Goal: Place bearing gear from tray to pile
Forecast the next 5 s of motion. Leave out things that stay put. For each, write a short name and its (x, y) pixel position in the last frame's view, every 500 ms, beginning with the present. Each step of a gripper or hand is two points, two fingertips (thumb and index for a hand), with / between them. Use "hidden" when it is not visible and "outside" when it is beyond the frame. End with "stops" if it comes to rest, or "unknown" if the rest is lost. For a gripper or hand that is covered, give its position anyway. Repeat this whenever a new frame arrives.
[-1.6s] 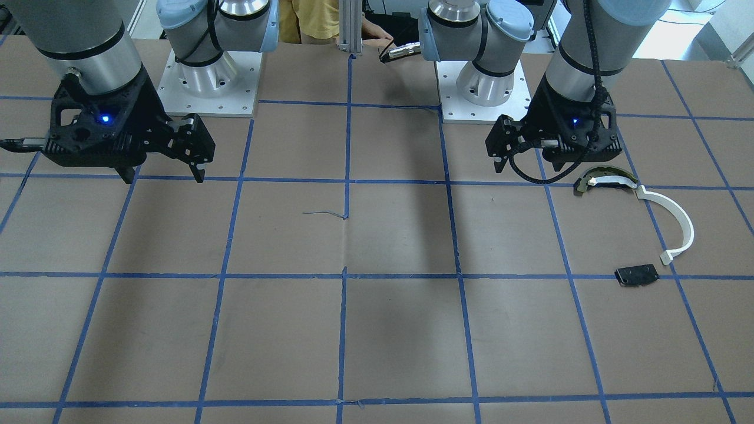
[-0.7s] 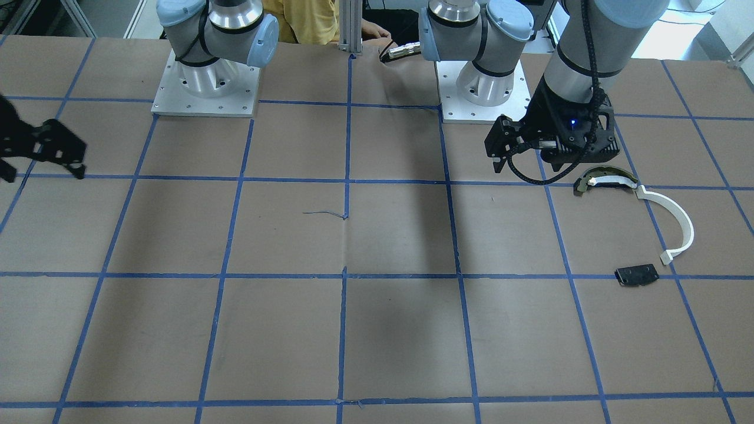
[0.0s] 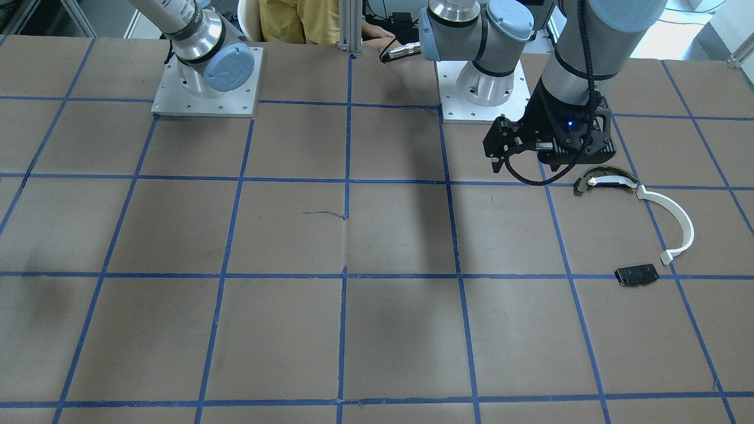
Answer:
robot's left gripper: (546, 170)/(494, 170) (546, 170)/(494, 170) (546, 170)/(494, 171) (546, 170)/(494, 171) (546, 170)/(494, 171) (546, 170)/(494, 170) (545, 170)/(494, 170) (545, 171)/(494, 172) (548, 174)/(496, 175) (547, 177)/(496, 178) (535, 189)/(485, 191)
robot's right gripper: outside outside outside outside outside outside (21, 251)/(6, 252) (259, 250)/(247, 250) (360, 234)/(349, 234) (367, 247)/(344, 249) (239, 258)/(188, 269)

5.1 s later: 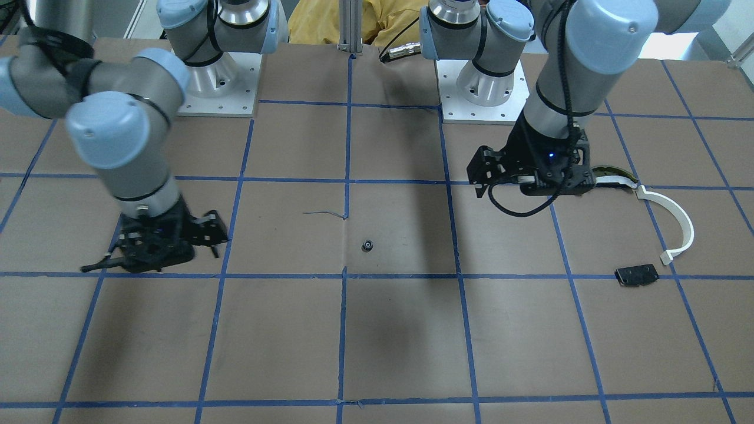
robot's left gripper: (529, 192)/(478, 193) (450, 228)/(404, 224) (403, 244)/(361, 236) (394, 249)/(354, 241) (390, 250)/(354, 242) (377, 249)/(364, 246) (378, 252)/(368, 250) (457, 276)/(446, 275) (592, 271)/(581, 270) (640, 242)/(631, 242) (647, 232)/(638, 232)
robot's right gripper: (219, 255)/(167, 267) (57, 219)/(4, 233) outside outside outside outside outside outside outside (31, 240)/(18, 248) (199, 240)/(186, 243)

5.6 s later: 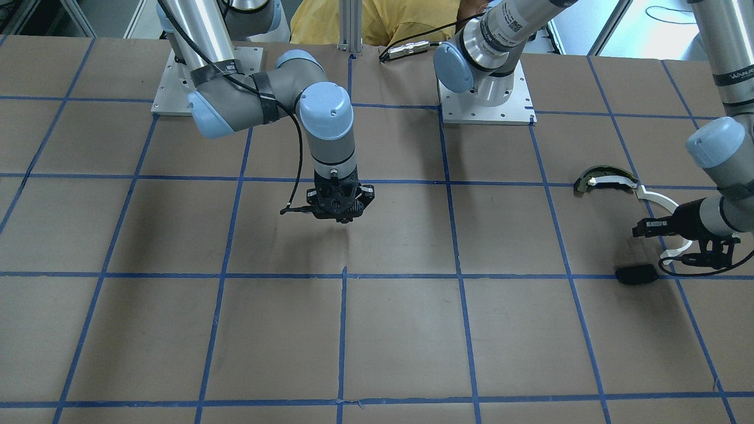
robot's left gripper: (640, 234)/(631, 233) (653, 235)/(622, 234) (632, 256)/(592, 257) (514, 270)/(471, 270) (415, 253)/(372, 251) (394, 236)/(354, 235) (386, 232)/(349, 230) (376, 229)/(361, 228) (375, 229)/(365, 229) (440, 256)/(429, 257) (576, 261)/(564, 261)
robot's right gripper: (349, 218)/(339, 219) (369, 225)/(357, 226) (320, 229)/(274, 232) (243, 173)/(181, 179) (227, 146)/(162, 157) (207, 151)/(142, 150) (213, 181)/(150, 183) (197, 186)/(135, 187) (195, 185)/(132, 185) (193, 184)/(130, 184) (185, 179)/(121, 178)

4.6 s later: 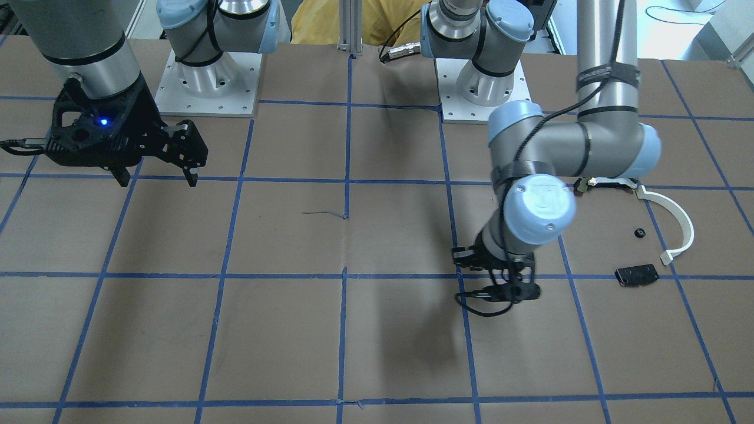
human hand: outside outside outside outside outside (418, 29)/(428, 27) (418, 26)/(427, 23) (416, 20)/(426, 16) (415, 14)/(425, 8) outside outside
robot's left gripper: (478, 263)/(467, 264) (605, 254)/(593, 254) (640, 230)/(630, 230) (639, 225)/(629, 224) (633, 229)/(624, 229) (632, 230)/(624, 230) (637, 231)/(617, 230) (643, 237)/(616, 235) (641, 256)/(598, 253) (607, 231)/(554, 225) (569, 179)/(516, 174)

